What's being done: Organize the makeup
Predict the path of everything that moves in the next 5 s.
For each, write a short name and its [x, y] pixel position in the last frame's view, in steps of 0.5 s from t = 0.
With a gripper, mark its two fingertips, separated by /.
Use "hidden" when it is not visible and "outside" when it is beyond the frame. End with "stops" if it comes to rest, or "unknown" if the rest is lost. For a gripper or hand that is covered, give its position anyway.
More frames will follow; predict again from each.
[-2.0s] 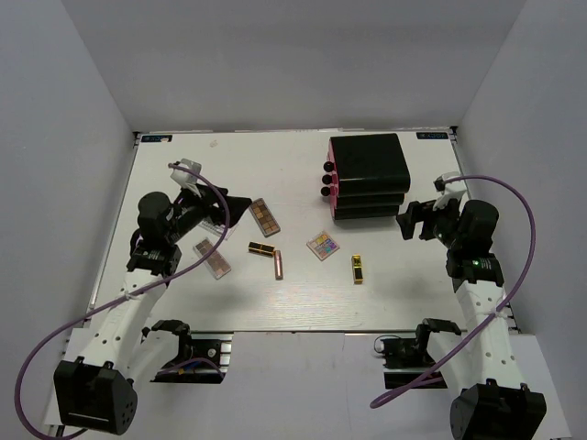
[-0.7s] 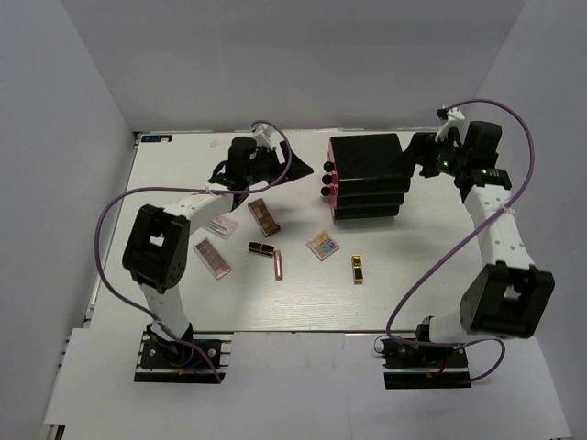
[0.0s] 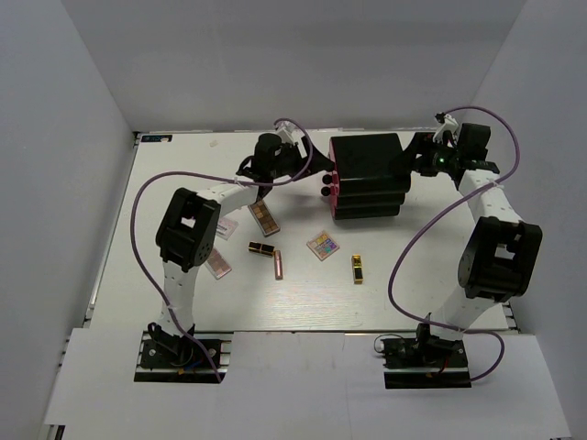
pink drawer with black knob: [345, 167] [347, 167] [347, 167] [347, 167] [342, 167] [330, 168] [323, 169] stops
robot's left gripper: [318, 170]/[335, 163] [325, 168]/[335, 163] [328, 167]/[336, 160] [330, 170]/[336, 165] [326, 170]/[330, 166] [307, 173]/[312, 168] [293, 181]/[305, 172] [278, 166]/[294, 155] [247, 187]/[254, 186] [226, 213]/[251, 215] [222, 214]/[248, 216]
robot's right gripper: [390, 163]/[406, 164] [391, 163]/[404, 165] [392, 163]/[404, 165] [394, 163]/[404, 165] [395, 162]/[404, 164] [397, 162]/[406, 164] [395, 163]/[411, 166] [400, 159]/[420, 159] [397, 197]/[419, 177] [356, 267]/[361, 258] [351, 269]/[368, 252]

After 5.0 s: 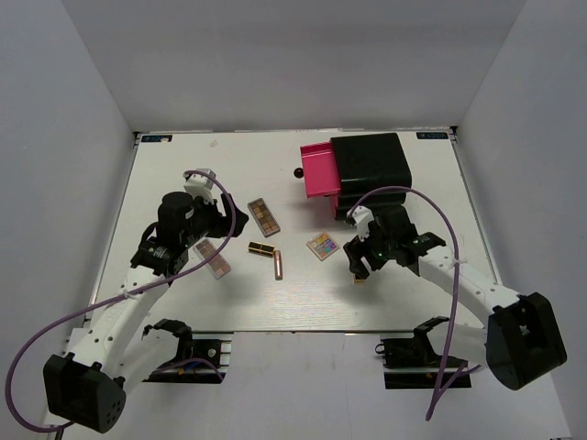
black and gold lipstick: [357, 269] [357, 269] [355, 267] [332, 209] [311, 151] [313, 146] [315, 152] [316, 164] stops
robot's left gripper: [222, 213]/[248, 215] [222, 215]/[248, 217] [222, 215]/[248, 217] [226, 218]/[251, 220] [231, 224]/[253, 219] [236, 238]/[255, 226] [240, 240]/[257, 225] [242, 249]/[259, 232] [248, 249]/[267, 231] [254, 256]/[272, 238] [260, 252]/[267, 246]
robot's right gripper: [351, 269]/[367, 253] [353, 273]/[369, 261] [355, 271]/[361, 266] [335, 233]/[339, 226] [308, 154]/[314, 149] [313, 151]/[319, 147] [317, 157]/[323, 152] [314, 163]/[327, 155] [314, 180]/[324, 171] [332, 198]/[341, 188] [342, 200]/[351, 191]

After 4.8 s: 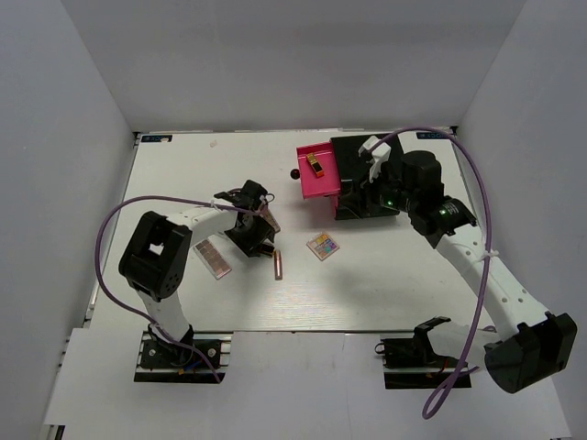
black and gold lipstick: [316, 165] [316, 165] [315, 165] [314, 165] [313, 165] [311, 166] [309, 167] [308, 167] [303, 169] [300, 170] hidden
black and gold lipstick: [261, 249] [260, 250] [276, 183] [303, 161] [322, 155] [326, 163] [325, 163] [324, 163] [318, 165] [313, 166] hidden
rose gold lipstick tube: [278, 265] [279, 265] [272, 264] [269, 264] [271, 264] [276, 265] [274, 264] [269, 263] [270, 262] [267, 258] hidden
robot's left gripper: [258, 254]/[271, 241] [256, 252]/[264, 246] [272, 187]/[280, 183] [309, 155]/[317, 153] [320, 155]/[327, 151] [321, 154]/[335, 146] [293, 178]/[302, 180] [258, 250]/[276, 254] [256, 258]/[277, 264] [265, 257]/[273, 259] [299, 192]/[305, 197]
robot's right gripper: [339, 200]/[349, 191] [347, 198]/[357, 189] [357, 193]/[367, 185] [362, 190]/[373, 183] [364, 190]/[375, 183] [365, 192]/[376, 185] [358, 206]/[376, 189] [361, 206]/[373, 193] stops

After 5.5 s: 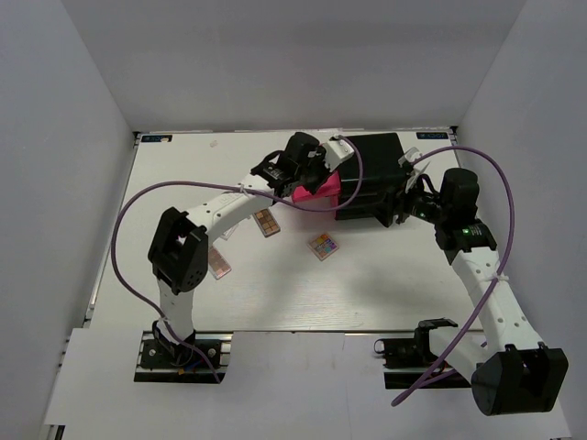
pink drawer with black knob: [312, 171] [312, 171] [312, 171] [312, 171] [312, 171] [312, 171] [312, 171] [316, 170] [323, 169] [337, 166] [348, 165]
black and gold lipstick: hidden hidden [294, 169] [294, 169] [294, 169] [294, 169] [294, 169] [297, 168] [305, 165] [318, 160] hidden
black and gold lipstick: hidden hidden [303, 168] [303, 168] [303, 168] [303, 168] [303, 168] [305, 166] [313, 164] [327, 159] hidden
rose gold lipstick tube: hidden [306, 183] [306, 182] [306, 182] [306, 182] [306, 182] [306, 182] [310, 181] [317, 178] [330, 174] hidden
robot's left gripper: [321, 173]/[326, 179] [315, 161]/[328, 175] [274, 138]/[283, 140] [242, 179]/[263, 168] [265, 184]/[278, 170] [272, 183]/[282, 169] [278, 183]/[285, 172] [286, 182]/[291, 173] [293, 175]/[296, 169] [314, 167]/[316, 162] [329, 165]/[332, 160]
robot's right gripper: [364, 205]/[377, 192] [364, 206]/[380, 190] [380, 171]/[390, 166] [391, 147]/[414, 144] [398, 149]/[417, 150] [397, 150]/[412, 152] [396, 153]/[409, 154] [395, 153]/[407, 155] [400, 154]/[408, 155] [397, 155]/[405, 156] [396, 155]/[404, 156]

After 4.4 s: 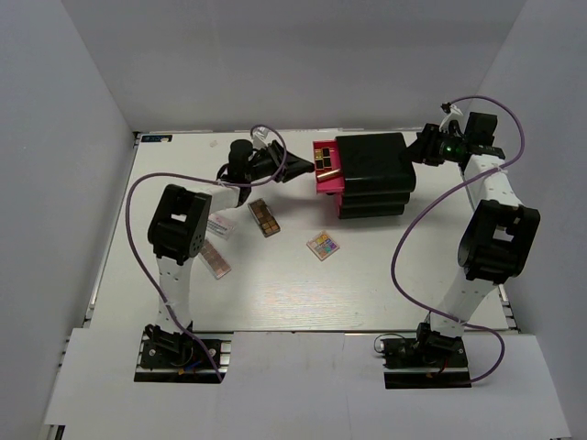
pink drawer with black knob: [334, 167] [347, 165] stops
pink drawer with black knob: [349, 179] [346, 179] [346, 179] [346, 179] [346, 179] [346, 179] [346, 179] [340, 179] [332, 180] [323, 180] [322, 181]
robot's left gripper: [308, 168]/[311, 163] [327, 166]/[330, 161] [327, 170]/[332, 159] [311, 173]/[316, 163] [318, 179]/[323, 170] [324, 180]/[329, 170] [330, 181]/[334, 173] [325, 181]/[329, 175] [304, 184]/[308, 178] [296, 191]/[303, 177] [287, 173]/[298, 157]
robot's right gripper: [398, 154]/[406, 155] [396, 155]/[403, 156] [392, 155]/[404, 157] [395, 156]/[407, 159] [396, 156]/[406, 158] [396, 157]/[406, 158] [396, 157]/[406, 158] [397, 157]/[406, 158] [397, 156]/[406, 158] [396, 157]/[411, 159] [406, 157]/[426, 156]

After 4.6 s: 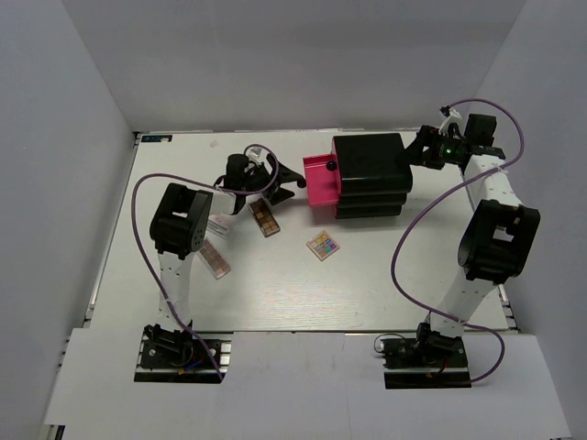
brown eyeshadow palette: [264, 217] [264, 217] [264, 217] [264, 217] [264, 217] [264, 217] [264, 217] [267, 219] [277, 201] [295, 171] hidden
robot's left gripper: [294, 193]/[303, 177] [285, 165]/[297, 151] [233, 198]/[254, 190] [190, 237]/[217, 225] [179, 239]/[207, 226] stops
robot's right gripper: [396, 157]/[411, 160] [410, 157]/[433, 155] [382, 201]/[390, 175] [291, 226]/[293, 217] [247, 213]/[266, 195] [248, 215]/[269, 201] [252, 220]/[273, 207] [256, 220]/[269, 211] [259, 204]/[272, 192] [293, 165]/[309, 155] [304, 169]/[319, 159]

